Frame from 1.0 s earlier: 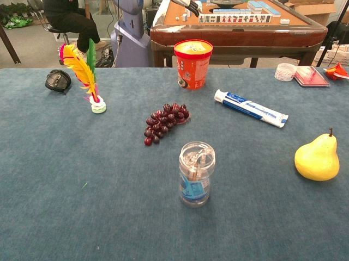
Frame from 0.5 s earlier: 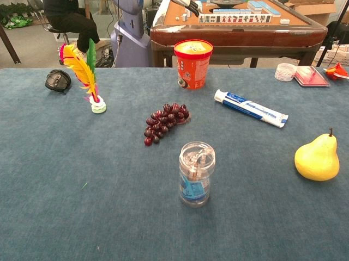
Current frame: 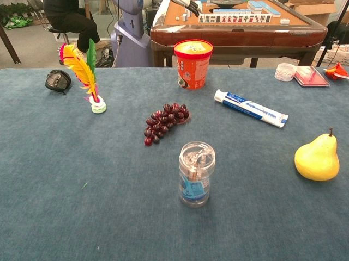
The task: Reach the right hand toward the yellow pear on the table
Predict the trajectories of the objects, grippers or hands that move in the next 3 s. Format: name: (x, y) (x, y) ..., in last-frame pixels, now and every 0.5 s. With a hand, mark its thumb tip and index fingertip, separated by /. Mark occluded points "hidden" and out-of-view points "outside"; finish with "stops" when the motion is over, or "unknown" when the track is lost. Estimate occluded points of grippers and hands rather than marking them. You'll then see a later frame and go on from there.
yellow pear: (317, 158) (317, 158) (317, 158) (305, 154) (284, 147) (257, 138) (247, 136)
right robot hand: outside outside outside (321, 163)/(318, 133) (305, 156)/(301, 127) (277, 146)/(274, 117) (269, 143)/(266, 113)

